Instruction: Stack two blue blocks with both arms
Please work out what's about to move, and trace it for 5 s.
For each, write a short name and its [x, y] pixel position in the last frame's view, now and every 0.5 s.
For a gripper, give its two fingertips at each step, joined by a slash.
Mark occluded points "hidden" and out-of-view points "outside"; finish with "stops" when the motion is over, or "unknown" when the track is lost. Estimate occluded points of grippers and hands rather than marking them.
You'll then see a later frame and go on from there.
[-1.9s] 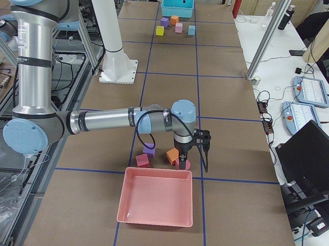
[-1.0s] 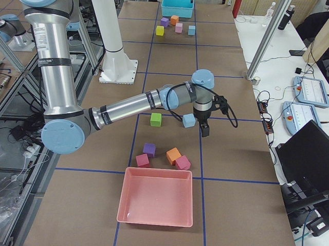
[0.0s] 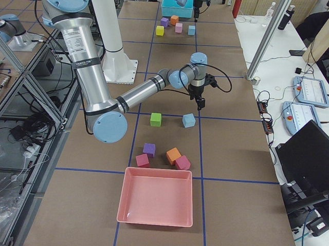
light blue block: [189, 120] [189, 120] [189, 120] [189, 120] [189, 120] [189, 120] [189, 120] [189, 121] [190, 116] [194, 101] [195, 92]
robot's left gripper: [194, 17]/[195, 21] [194, 20]/[194, 25] [194, 21]/[194, 25] [194, 21]/[194, 26] [194, 21]/[194, 26] [193, 21]/[193, 26] [194, 21]/[193, 26] [193, 21]/[193, 26] [194, 21]/[193, 26] [192, 22]/[192, 27] [191, 24]/[191, 29]
robot's right gripper: [192, 99]/[199, 109] [189, 98]/[194, 107] [187, 103]/[193, 113] [186, 106]/[192, 116] [187, 112]/[192, 122] [187, 114]/[192, 124] [187, 116]/[192, 125] [187, 116]/[191, 125] [190, 112]/[193, 118] [194, 98]/[196, 104] [195, 83]/[196, 88]

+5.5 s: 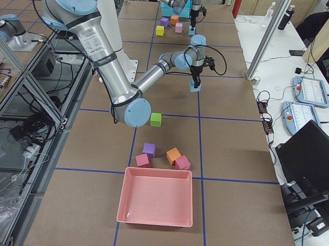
light blue block: [195, 86] [194, 80] [192, 75] [190, 73] [188, 71] stops
light blue block: [192, 30] [192, 30] [192, 30] [194, 29] [196, 29] [198, 29] [201, 29] [202, 31] [200, 41] [198, 49] hidden
robot's left gripper: [191, 24]/[192, 29] [191, 24]/[191, 29] [191, 25]/[191, 30] [190, 28]/[191, 31] [193, 26]/[193, 30] [197, 26]/[198, 29] [198, 26]/[200, 29] [200, 27]/[202, 30] [199, 38]/[200, 42] [194, 52]/[195, 56] [188, 59]/[189, 63]
robot's right gripper: [194, 82]/[196, 87] [192, 80]/[194, 85] [193, 69]/[193, 74] [191, 64]/[191, 68] [189, 65]/[189, 69] [186, 67]/[186, 71] [185, 66]/[186, 72] [190, 63]/[190, 70] [205, 71]/[206, 81] [212, 81]/[213, 91] [212, 83]/[214, 93]

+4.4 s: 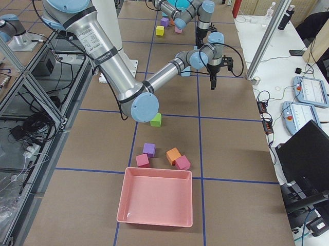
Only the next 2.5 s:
robot's left gripper: [196, 49]/[197, 53] [189, 58]/[190, 62] [187, 59]/[188, 64] [185, 60]/[187, 64] [184, 60]/[185, 65] [189, 49]/[191, 54]
robot's right gripper: [211, 78]/[212, 89] [212, 82]/[214, 92] [212, 84]/[214, 94] stops

